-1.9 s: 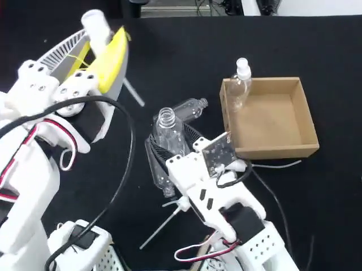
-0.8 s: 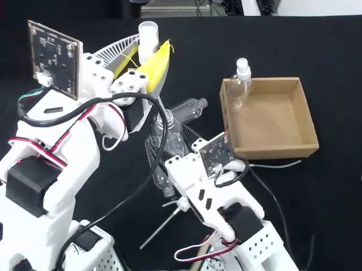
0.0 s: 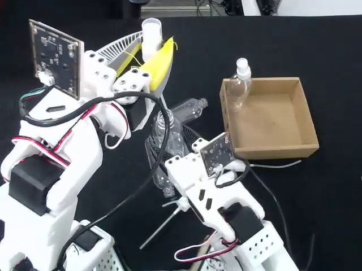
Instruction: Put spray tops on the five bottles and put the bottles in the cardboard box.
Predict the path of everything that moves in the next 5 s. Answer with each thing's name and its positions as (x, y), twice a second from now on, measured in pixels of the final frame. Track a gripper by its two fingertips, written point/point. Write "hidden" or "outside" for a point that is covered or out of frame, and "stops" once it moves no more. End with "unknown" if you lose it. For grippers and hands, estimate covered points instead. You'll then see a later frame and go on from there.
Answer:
white spray top: (154, 55) (150, 64) (149, 66) (150, 67) (155, 77) (162, 97) (163, 111) (164, 113) (164, 114) (195, 113) (271, 107)
clear plastic bottle: (170, 142) (171, 143) (171, 143) (171, 143) (171, 143) (171, 143) (171, 143) (171, 143) (171, 143) (199, 141) (269, 137)
left gripper: (146, 31)/(173, 37) (143, 42)/(169, 49) (141, 45)/(167, 51) (142, 46)/(168, 52) (149, 59)/(172, 66) (155, 76)/(179, 84) (147, 78)/(182, 89) (124, 70)/(159, 77) (125, 69)/(159, 77) (126, 80)/(155, 87) (118, 105)/(132, 107)
right gripper: (149, 135)/(178, 122) (149, 137)/(178, 123) (149, 137)/(178, 123) (149, 137)/(178, 123) (149, 137)/(178, 123) (149, 137)/(178, 123) (149, 137)/(178, 123) (149, 137)/(178, 123) (149, 137)/(178, 123) (178, 135)/(207, 124) (250, 131)/(282, 128)

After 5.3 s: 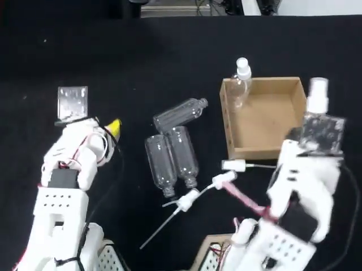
left gripper: (113, 120)/(119, 119) (114, 123)/(119, 122) (114, 126)/(119, 126) (115, 129)/(119, 129) stops

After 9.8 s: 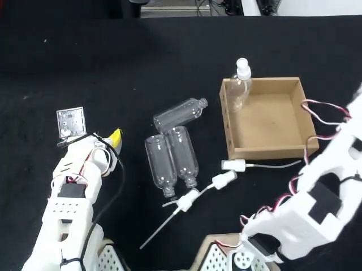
white spray top: hidden hidden (314, 49) (295, 60) (288, 68) (288, 67) (286, 66) (284, 66) (283, 66) (285, 67) (286, 68)
clear plastic bottle: hidden (331, 76) (299, 76) (283, 84) (276, 91) (276, 90) (274, 88) (272, 88) (271, 88) (273, 88) (274, 89)
right gripper: outside (325, 56)/(347, 66) (290, 58)/(317, 66) (275, 65)/(300, 73) (268, 71)/(293, 79) (269, 69)/(293, 78) (266, 68)/(290, 77) (263, 68)/(288, 76) (263, 68)/(288, 76) (264, 69)/(289, 77) (265, 71)/(290, 78)

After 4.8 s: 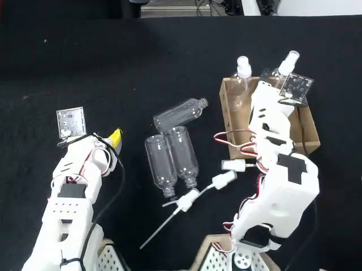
white spray top: (287, 67) (285, 70) (284, 71) (285, 72) (285, 74) (285, 74) (285, 75) (285, 75) (285, 75) (282, 74) (277, 72)
clear plastic bottle: (275, 89) (274, 91) (273, 92) (275, 93) (275, 94) (275, 94) (275, 94) (275, 94) (275, 94) (273, 93) (268, 91)
right gripper: (265, 69)/(290, 77) (265, 72)/(289, 80) (264, 75)/(289, 82) (265, 78)/(291, 84) (266, 74)/(294, 82) (266, 89)/(295, 92) (300, 103)/(317, 98) (300, 100)/(312, 98) (296, 101)/(306, 100) (289, 100)/(299, 99) (283, 97)/(293, 97)

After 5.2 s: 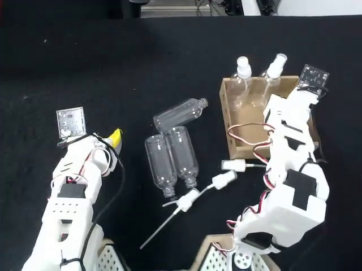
left gripper: (115, 129)/(119, 129) (115, 129)/(119, 129) (115, 129)/(119, 129) (115, 129)/(119, 129) (115, 129)/(119, 129) (115, 129)/(119, 129) (115, 129)/(119, 129) (115, 129)/(119, 129) (115, 129)/(119, 129) (115, 129)/(119, 129) (83, 129)/(87, 127)
right gripper: (281, 97)/(291, 96) (280, 98)/(290, 98) (278, 102)/(287, 101) (277, 102)/(286, 101) (276, 102)/(285, 101) (275, 101)/(284, 101) (273, 101)/(282, 100) (283, 94)/(292, 94) (293, 93)/(302, 93) (299, 106)/(306, 106) (186, 117)/(192, 115)

